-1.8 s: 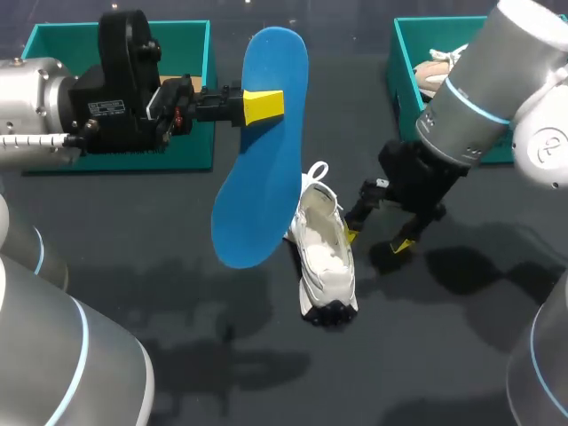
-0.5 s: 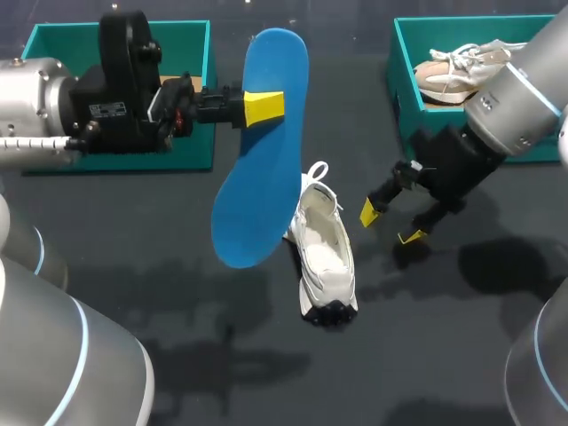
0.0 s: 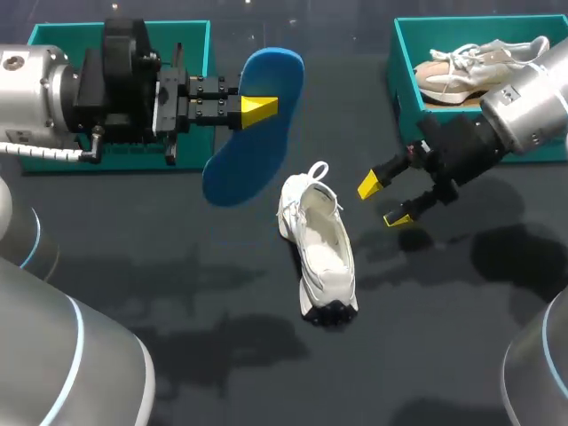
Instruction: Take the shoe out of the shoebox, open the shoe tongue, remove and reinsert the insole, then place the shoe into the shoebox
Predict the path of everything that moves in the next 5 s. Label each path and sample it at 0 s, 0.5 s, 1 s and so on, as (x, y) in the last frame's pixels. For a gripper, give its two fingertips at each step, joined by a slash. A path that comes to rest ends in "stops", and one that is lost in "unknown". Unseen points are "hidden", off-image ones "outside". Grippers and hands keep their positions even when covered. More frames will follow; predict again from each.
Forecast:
blue and black insole: (255, 129) (264, 111) (268, 105) (272, 108) (277, 122) (283, 126) (281, 136) (283, 145) (296, 155) (305, 153) (311, 156)
robot's left gripper: (277, 101)/(277, 105) (289, 89)/(289, 94) (293, 98)/(293, 103) (297, 103)/(297, 107) (300, 128)/(300, 132) (309, 133)/(309, 137) (312, 148)/(311, 151) (316, 161)/(316, 164) (326, 177)/(325, 179) (333, 173)/(332, 175) (336, 179)/(335, 181)
robot's right gripper: (359, 197)/(383, 221) (361, 197)/(382, 222) (362, 185)/(380, 214) (366, 180)/(379, 211) (360, 166)/(372, 202) (358, 159)/(367, 196) (357, 153)/(364, 192) (359, 143)/(362, 184) (350, 138)/(351, 177) (339, 132)/(341, 170) (338, 130)/(339, 168)

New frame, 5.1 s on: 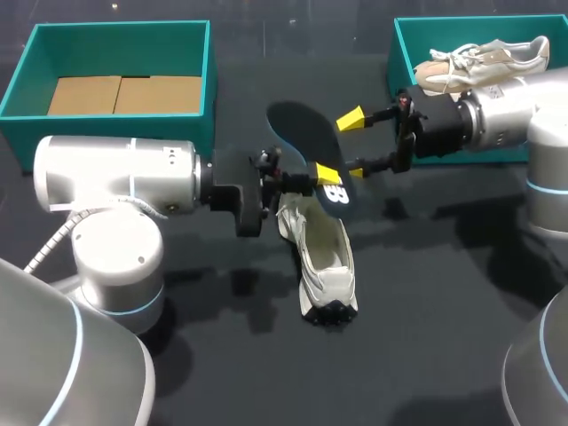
blue and black insole: (312, 157) (316, 162) (315, 157) (318, 156) (317, 155) (315, 155) (319, 173) (312, 184) (310, 191) (310, 195) (311, 197)
robot's left gripper: (337, 181)/(336, 183) (340, 189)/(339, 190) (342, 185)/(341, 187) (347, 183)/(347, 184) (346, 184)/(345, 186) (345, 183)/(343, 186) (320, 160)/(308, 189) (284, 143)/(266, 172) (279, 123)/(255, 154) (278, 98)/(242, 125) (290, 75)/(248, 107)
robot's right gripper: (337, 129)/(338, 167) (336, 127)/(333, 163) (325, 122)/(322, 159) (320, 140)/(319, 157) (320, 148)/(319, 156) (318, 149)/(318, 151) (322, 168)/(321, 170) (312, 181)/(312, 183) (312, 184)/(312, 186) (312, 194)/(312, 196) (313, 194)/(313, 196)

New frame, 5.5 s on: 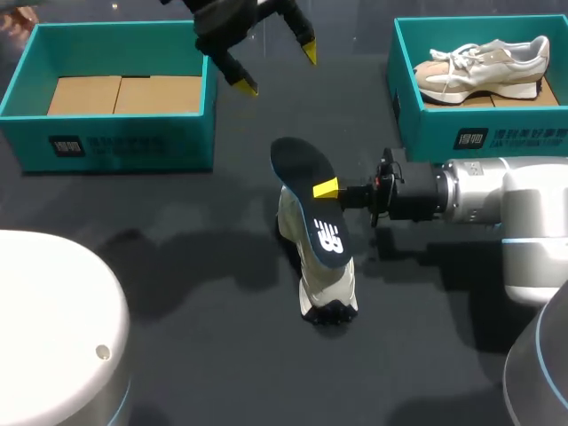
blue and black insole: (312, 200) (312, 200) (312, 200) (312, 200) (312, 200) (312, 200) (312, 200) (312, 200) (312, 200) (315, 193) (319, 184)
robot's left gripper: (310, 63)/(259, 91) (334, 68)/(279, 86) (345, 81)/(290, 91) (343, 88)/(290, 94) (325, 70)/(270, 87) (308, 73)/(256, 100) (297, 74)/(252, 111) (291, 73)/(251, 115) (271, 88)/(239, 132) (279, 118)/(253, 161) (277, 120)/(263, 165)
robot's right gripper: (313, 194)/(313, 196) (313, 194)/(312, 196) (313, 194)/(313, 196) (312, 194)/(312, 196) (312, 194)/(312, 196) (312, 194)/(312, 196) (313, 194)/(312, 196) (313, 194)/(313, 196) (313, 194)/(313, 196) (314, 187)/(314, 189) (320, 181)/(320, 183)

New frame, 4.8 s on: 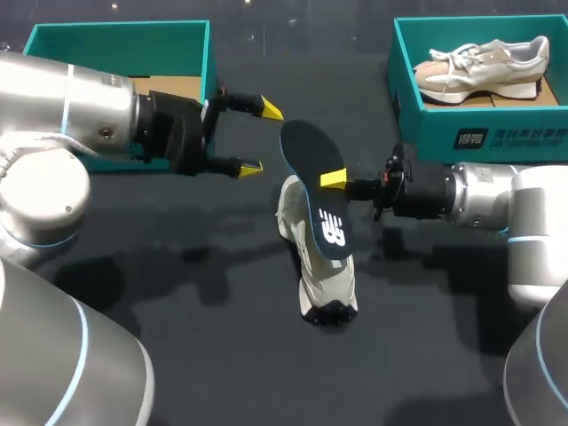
blue and black insole: (319, 185) (319, 181) (314, 179) (312, 179) (311, 179) (305, 183) (293, 190) (282, 197) (285, 207) (291, 217) (300, 221)
robot's left gripper: (280, 121)/(262, 166) (285, 128)/(275, 173) (305, 142)/(300, 168) (312, 151)/(308, 168) (314, 158)/(312, 163) (309, 160)/(309, 163) (291, 161)/(291, 164) (284, 172)/(283, 175) (277, 177)/(276, 179) (294, 195)/(293, 198) (302, 201)/(301, 204)
robot's right gripper: (320, 182)/(320, 184) (320, 177)/(319, 179) (313, 173)/(313, 176) (311, 174)/(311, 176) (310, 174)/(310, 176) (319, 170)/(316, 182) (353, 169)/(342, 202) (353, 183)/(344, 208) (356, 184)/(351, 204) (374, 218)/(369, 226) (377, 236)/(374, 238)

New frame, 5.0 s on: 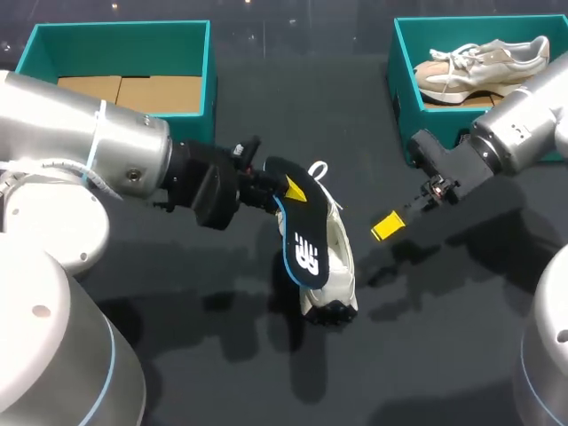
blue and black insole: (300, 221) (307, 230) (314, 232) (319, 231) (322, 241) (325, 242) (329, 244) (333, 249) (335, 251) (332, 252) (330, 254)
robot's left gripper: (302, 201)/(301, 204) (312, 224)/(310, 227) (309, 228)/(308, 231) (314, 232)/(313, 236) (325, 242)/(324, 245) (329, 240)/(328, 244) (334, 245)/(333, 249) (338, 248)/(337, 251) (341, 251)/(340, 254) (340, 251)/(339, 254) (339, 255)/(338, 259)
robot's right gripper: (377, 236)/(374, 238) (395, 260)/(389, 243) (397, 271)/(393, 243) (384, 282)/(381, 243) (380, 284)/(375, 240) (373, 287)/(368, 242) (372, 283)/(366, 239) (366, 283)/(360, 240) stops

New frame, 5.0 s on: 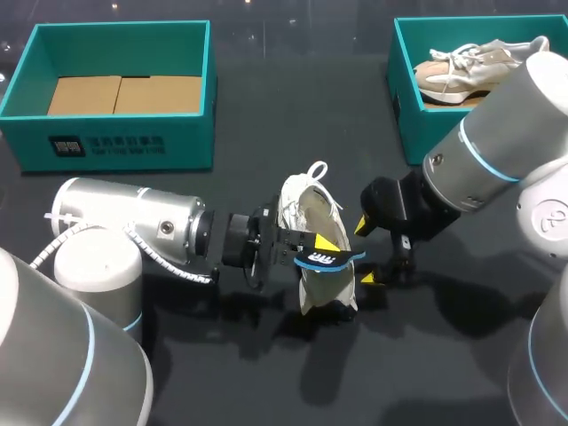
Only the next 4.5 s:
blue and black insole: (330, 254) (331, 252) (331, 251) (331, 250) (330, 249) (328, 247) (326, 244) (326, 242) (325, 244) (324, 249)
robot's left gripper: (339, 255)/(338, 259) (338, 254)/(338, 257) (340, 252)/(340, 256) (339, 251)/(339, 255) (337, 253)/(337, 256) (335, 251)/(335, 254) (332, 247)/(332, 251) (332, 244)/(331, 247) (331, 247)/(331, 250) (333, 238)/(332, 257)

